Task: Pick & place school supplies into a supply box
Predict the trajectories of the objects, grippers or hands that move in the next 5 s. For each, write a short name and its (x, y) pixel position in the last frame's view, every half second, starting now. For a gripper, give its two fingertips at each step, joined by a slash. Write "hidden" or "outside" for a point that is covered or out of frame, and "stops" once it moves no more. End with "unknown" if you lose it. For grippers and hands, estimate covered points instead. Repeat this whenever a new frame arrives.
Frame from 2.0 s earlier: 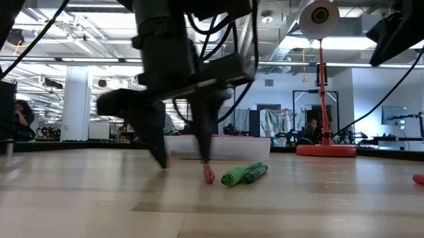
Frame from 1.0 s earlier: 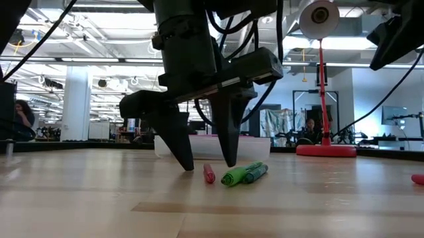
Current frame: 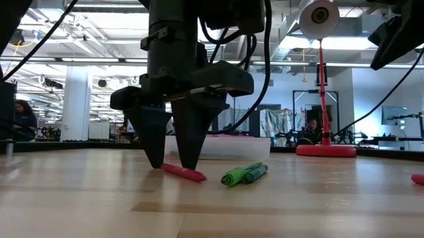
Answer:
red crayon: (183, 173) (145, 179) (118, 185) (128, 186) (128, 186) (128, 186) (137, 186) (151, 186) (163, 184) (160, 184) (158, 184)
robot's left gripper: (141, 179)/(168, 188) (125, 169)/(159, 176) (91, 176)/(136, 184) (116, 176)/(163, 180) (108, 179)/(155, 185) (78, 183)/(133, 189) (99, 195)/(173, 191) (150, 185)/(204, 181) (128, 197)/(174, 201) (98, 207)/(161, 208) (144, 209)/(209, 200)

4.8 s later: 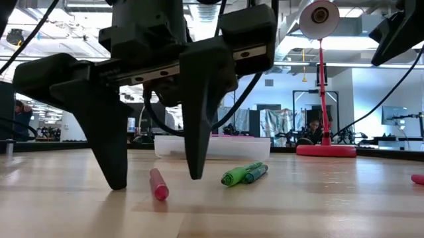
red crayon: (158, 184) (158, 184) (157, 184) (156, 184) (156, 184) (151, 184) (137, 182) (134, 181) (133, 180) (153, 167) (181, 142)
robot's left gripper: (128, 213)/(199, 204) (132, 216)/(181, 214) (133, 213)/(191, 210) (134, 212)/(193, 208) (138, 209)/(178, 208) (150, 207)/(174, 207) (140, 212)/(149, 213) (142, 211)/(147, 212) (148, 211)/(149, 211) (156, 176)/(156, 176) (189, 129)/(189, 129)
robot's right gripper: (385, 57)/(375, 63) (379, 55)/(371, 62) (379, 56)/(371, 62) (375, 56)/(367, 62) stops

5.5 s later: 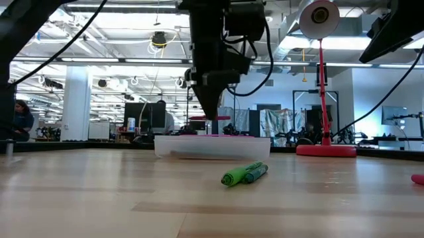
red crayon: (209, 118) (209, 153) stops
red crayon: (420, 179) (420, 179) (420, 179) (420, 179) (420, 179) (420, 179) (420, 179) (420, 179) hidden (411, 186) (408, 185)
robot's left gripper: (209, 118)/(209, 118) (207, 118)/(208, 120) (202, 81)/(205, 83) (148, 93)/(152, 97) (121, 95)/(127, 98) (121, 94)/(129, 96) (123, 92)/(132, 94) (129, 91)/(139, 91) (129, 90)/(139, 91) (133, 87)/(142, 88) (133, 86)/(142, 88)
robot's right gripper: (368, 54)/(362, 60) (363, 53)/(359, 60) (369, 55)/(359, 63) outside/(401, 93) outside/(417, 147) outside outside outside outside outside outside

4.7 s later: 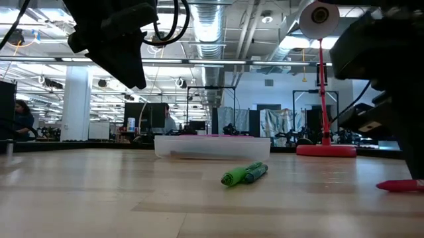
red crayon: (411, 186) (405, 184) (344, 156) (282, 128) (254, 128) (233, 135) (217, 141) (217, 147) (216, 153) stops
robot's left gripper: (134, 87)/(143, 88) (128, 87)/(135, 90) (118, 85)/(123, 90) (91, 100)/(93, 107) (84, 104)/(86, 112) (85, 104)/(89, 111) (88, 104)/(95, 110) (93, 106)/(100, 112) (115, 120)/(124, 123) (197, 99)/(207, 91) (237, 129)/(248, 117)
robot's right gripper: outside outside (377, 174)/(377, 174) (286, 130)/(286, 130) (235, 121)/(235, 121) (217, 111)/(217, 111) (215, 141)/(215, 141) (214, 141)/(215, 140) (228, 80)/(226, 82) (291, 61)/(284, 68) (345, 71)/(339, 78)

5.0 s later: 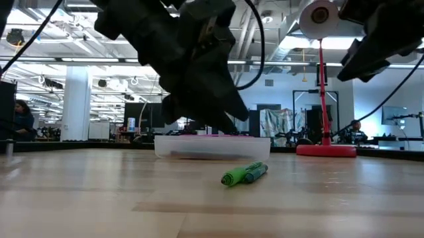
bright green pen: (240, 174) (240, 174) (240, 174) (240, 174) (244, 173) (246, 173) (246, 173) (255, 173) (267, 173) (268, 173) (252, 172)
dark green crayon: (256, 174) (256, 174) (256, 174) (256, 174) (284, 177) (361, 185) hidden hidden hidden hidden hidden
robot's left gripper: (237, 129)/(248, 117) (243, 134)/(255, 124) (242, 147)/(255, 140) (243, 142)/(258, 136) (258, 154)/(276, 145) (254, 161)/(273, 151) (250, 154)/(265, 149) (269, 190)/(286, 192) (264, 208)/(272, 214) (256, 217)/(259, 220) (249, 220)/(250, 221)
robot's right gripper: (345, 71)/(339, 78) (371, 88)/(363, 93) (371, 93)/(364, 97) (379, 93)/(370, 96) (384, 94)/(374, 97) (390, 95)/(378, 98) (384, 94)/(374, 97) (387, 93)/(377, 96) (395, 91)/(384, 95) (404, 91)/(392, 95) (422, 90)/(407, 95)

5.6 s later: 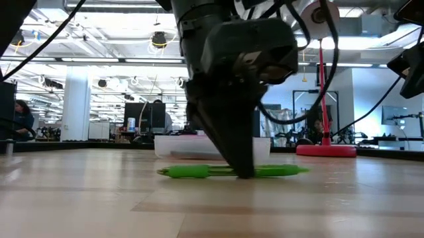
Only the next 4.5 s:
bright green pen: (233, 171) (212, 156) (213, 123) (214, 123) (213, 126) (213, 141) (213, 154) stops
robot's left gripper: (234, 184)/(236, 185) (220, 167)/(221, 167) (221, 127)/(221, 127) (218, 124)/(218, 124) (214, 124)/(215, 125) (208, 120)/(211, 121) (223, 70)/(227, 69) (161, 71)/(161, 75) (151, 60)/(153, 62) (141, 55)/(145, 59)
robot's right gripper: (421, 90)/(407, 95) (418, 89)/(405, 94) (411, 90)/(398, 94) (409, 90)/(397, 94) (409, 89)/(397, 94) outside/(420, 88) outside outside outside outside

